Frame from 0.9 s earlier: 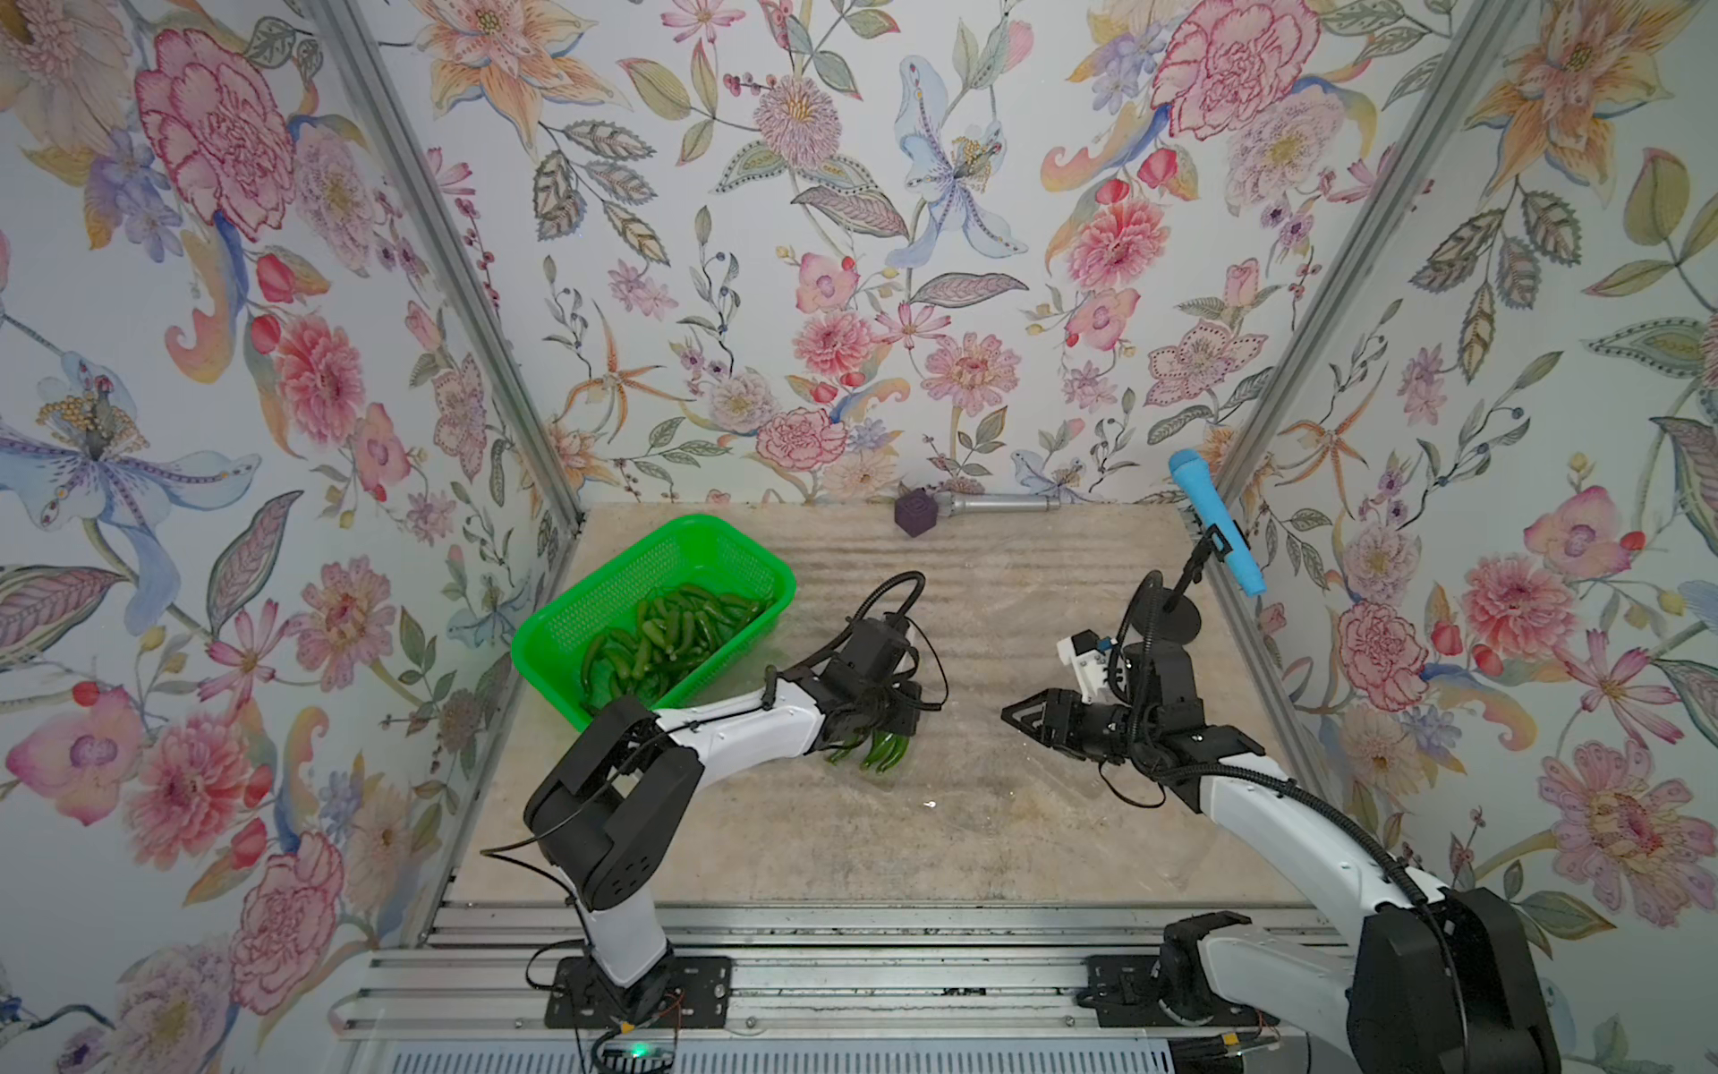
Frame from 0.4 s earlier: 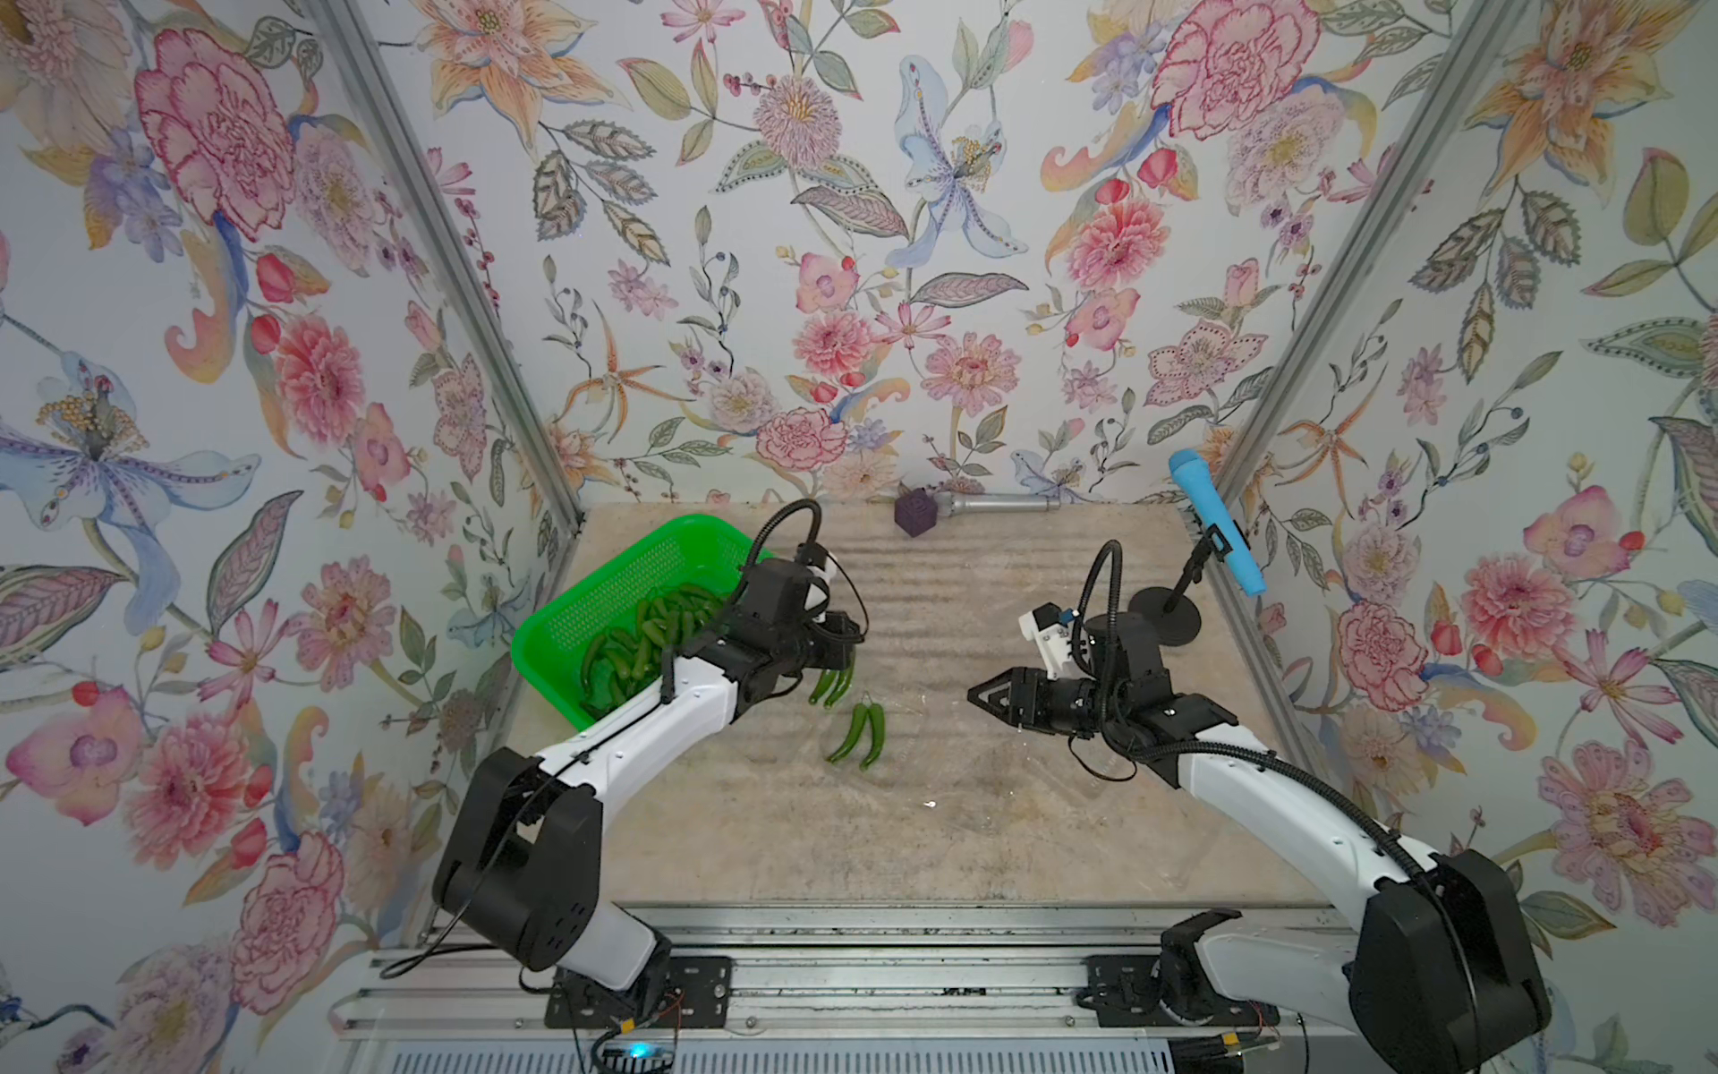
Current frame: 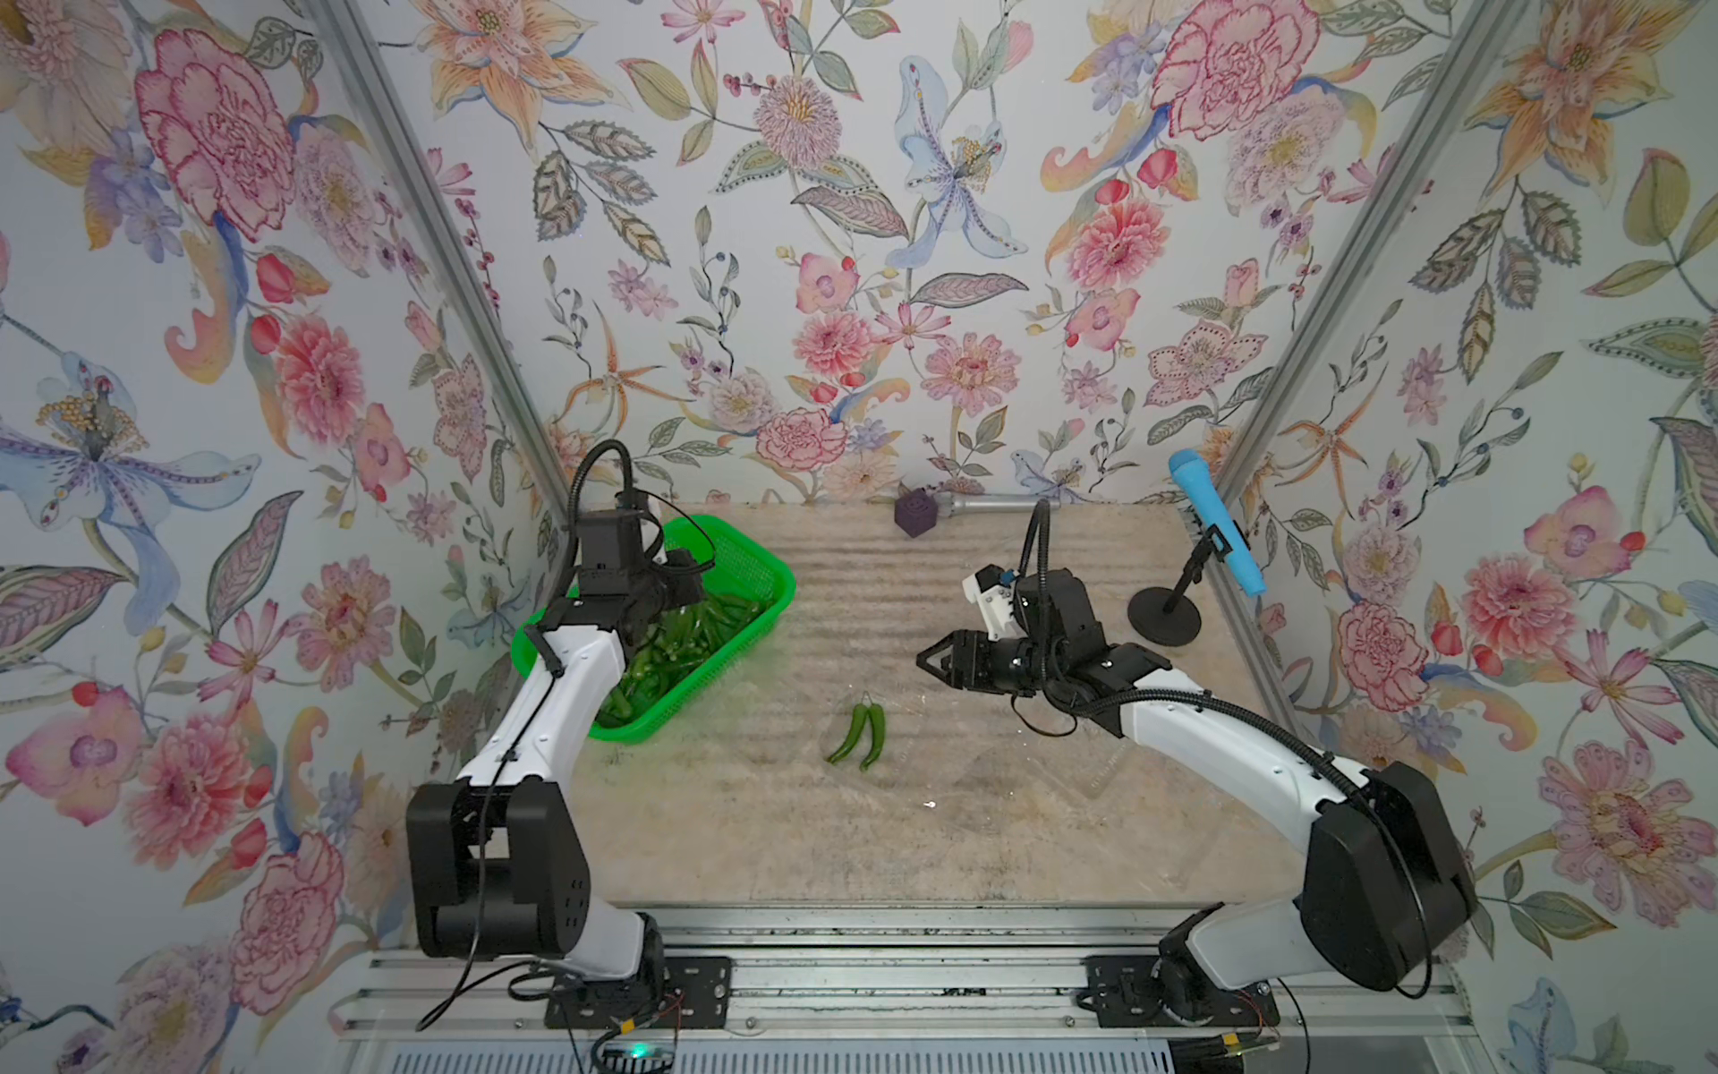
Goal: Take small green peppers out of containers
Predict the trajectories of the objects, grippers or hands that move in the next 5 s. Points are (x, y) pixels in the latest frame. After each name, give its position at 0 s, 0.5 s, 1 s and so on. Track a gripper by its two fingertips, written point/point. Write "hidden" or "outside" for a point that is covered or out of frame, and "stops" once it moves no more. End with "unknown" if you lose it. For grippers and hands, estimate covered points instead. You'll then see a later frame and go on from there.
robot's left gripper: (684, 569)/(695, 566) (620, 612)/(640, 601) (628, 599)/(656, 587) (802, 636)/(838, 646) (854, 708)/(889, 721) (845, 710)/(879, 723) (847, 717)/(879, 729) (860, 717)/(891, 728) (863, 719)/(894, 730) (868, 721)/(890, 729) (873, 705)/(894, 712)
robot's right gripper: (917, 659)/(940, 663) (868, 653)/(892, 655) (871, 649)/(896, 649) (947, 667)/(979, 668) (996, 699)/(1028, 705) stops

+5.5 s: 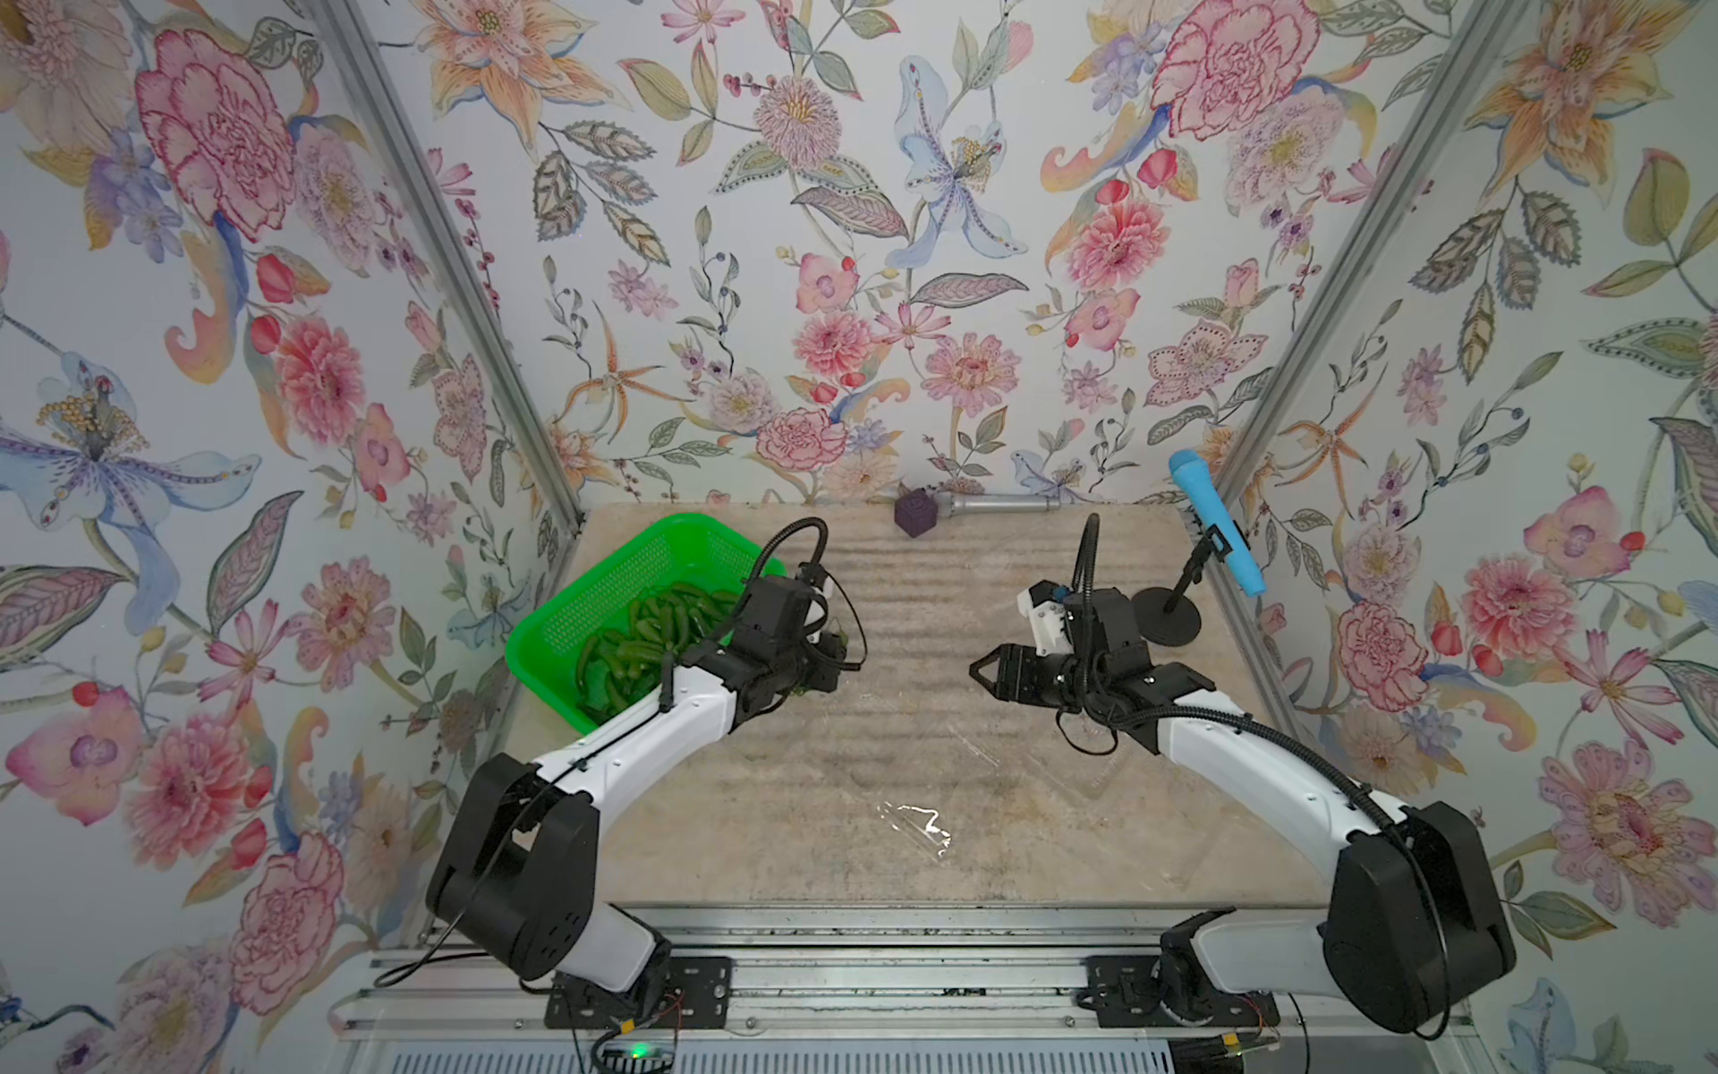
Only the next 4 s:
robot's left gripper: (821, 648)/(842, 652) (668, 587)/(690, 583) (650, 602)/(678, 593) (644, 596)/(686, 584) (597, 584)/(666, 570) (573, 654)/(647, 639) (582, 682)/(654, 668) (599, 676)/(671, 666) (601, 666)/(672, 658)
robot's right gripper: (970, 670)/(999, 675) (906, 626)/(933, 627) (896, 635)/(924, 636) (904, 639)/(937, 636) (998, 638)/(1066, 630) (1078, 674)/(1155, 677) (1097, 676)/(1173, 682) (1100, 685)/(1173, 690) (1090, 673)/(1159, 672)

